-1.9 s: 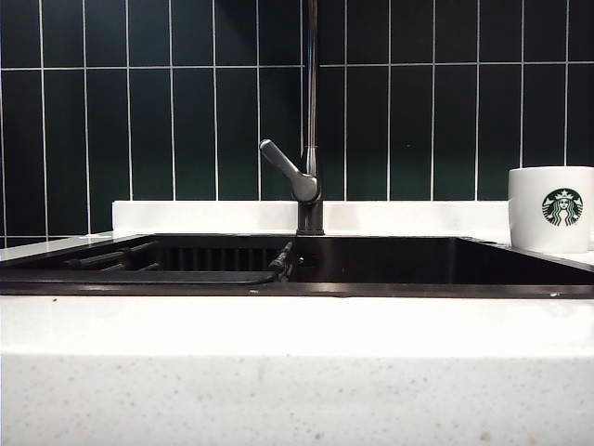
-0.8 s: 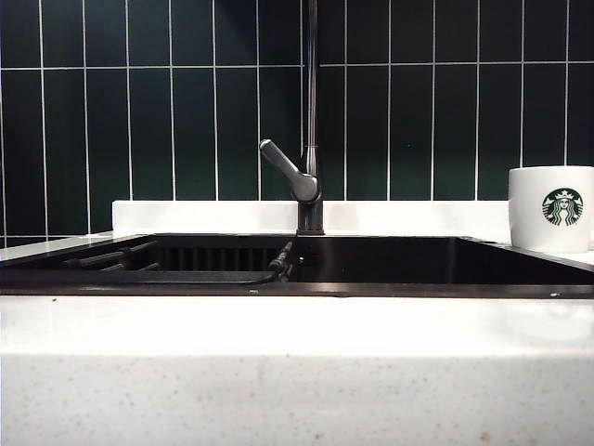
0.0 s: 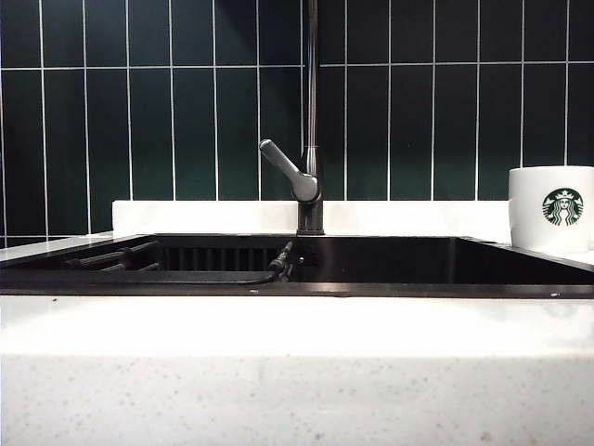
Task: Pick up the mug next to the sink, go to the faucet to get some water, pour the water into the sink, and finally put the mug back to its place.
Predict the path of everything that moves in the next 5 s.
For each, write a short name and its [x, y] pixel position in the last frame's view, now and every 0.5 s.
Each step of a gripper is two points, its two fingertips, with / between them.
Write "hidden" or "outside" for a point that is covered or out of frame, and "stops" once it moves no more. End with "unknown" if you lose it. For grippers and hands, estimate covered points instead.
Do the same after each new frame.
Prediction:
white Starbucks mug: [553, 209] [553, 209] [553, 209] [553, 209] [553, 209] [556, 208] [554, 208] [553, 208] [555, 207] [552, 153] [433, 116]
robot's left gripper: outside [24, 46]/[39, 45] [68, 126]/[90, 126] [88, 143]/[111, 143] [117, 154]/[140, 154] [122, 142]/[145, 142] [143, 161]/[163, 159] [147, 172]/[167, 170] [153, 169]/[172, 167] [173, 129]/[189, 125] [208, 154]/[221, 150]
robot's right gripper: outside outside outside outside outside outside outside outside outside outside [469, 135]/[474, 135]

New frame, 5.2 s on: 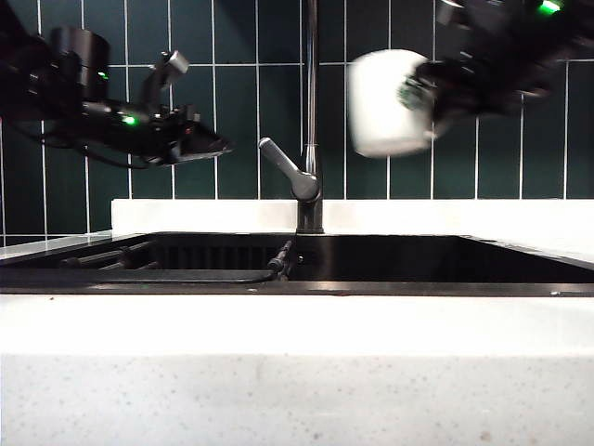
white Starbucks mug: [392, 103] [349, 69] [324, 43] [315, 44] [323, 60] [322, 55] [313, 47] [312, 46] [312, 46] [312, 49] [313, 53]
robot's left gripper: [223, 149]/[234, 145] [251, 137]/[257, 131] [279, 143]/[287, 139] [281, 136]/[290, 131] [266, 107]/[284, 104] [269, 138]/[285, 136] [279, 159]/[289, 154] [275, 154]/[287, 153] [284, 142]/[294, 138] [286, 144]/[295, 138] [278, 148]/[290, 146]
robot's right gripper: [428, 116]/[432, 116] [372, 93]/[376, 94] [361, 69]/[364, 71] [356, 77]/[360, 79] [360, 85]/[363, 86] [356, 81]/[359, 82] [345, 70]/[349, 71] [346, 70]/[349, 72] [346, 70]/[349, 72] [346, 75]/[350, 76] [346, 77]/[350, 78]

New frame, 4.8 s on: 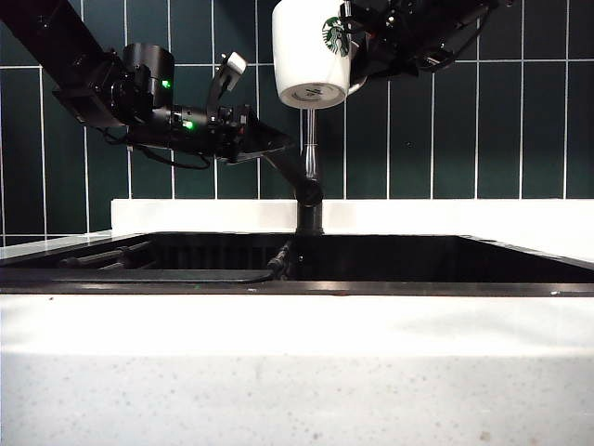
white Starbucks mug: [313, 52] [314, 56] [314, 59] [353, 90] [412, 135] [424, 138] [421, 143] [438, 123] [485, 120] [526, 154] [542, 177]
robot's left gripper: [284, 145]/[294, 141] [276, 149]/[289, 147] [263, 146]/[280, 146] [250, 66]/[266, 57] [233, 51]/[250, 38] [216, 93]/[231, 85] [209, 104]/[225, 96] [189, 60]/[198, 57] [139, 42]/[142, 42] [117, 71]/[121, 71] [76, 88]/[80, 87]
robot's right gripper: [346, 75]/[350, 77] [346, 78]/[350, 80] [346, 81]/[349, 83] [375, 86]/[378, 85] [405, 105]/[406, 102] [393, 94]/[392, 89] [390, 101]/[389, 97] [456, 97]/[459, 94] [528, 110]/[532, 108] [584, 151]/[589, 150] outside

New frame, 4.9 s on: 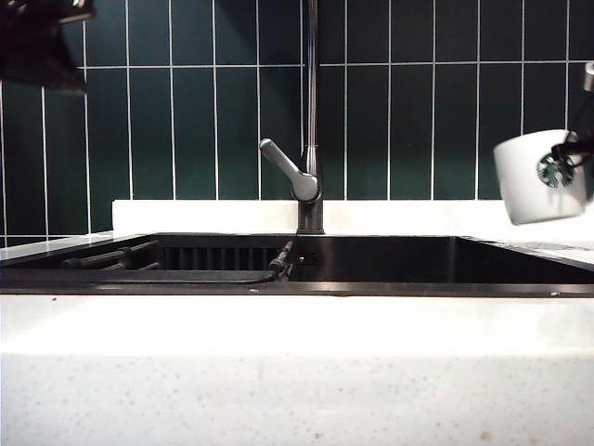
white Starbucks mug: [541, 177] [552, 182] [556, 191] [558, 200] [569, 202] [578, 207] [580, 210] stops
robot's left gripper: [79, 84]/[83, 83] [53, 71]/[57, 71] [48, 81]/[53, 80] [48, 83]/[52, 83] [47, 83]/[52, 83] [47, 85]/[52, 84] [47, 87]/[51, 86] [40, 101]/[45, 100] [7, 62]/[12, 61] outside outside

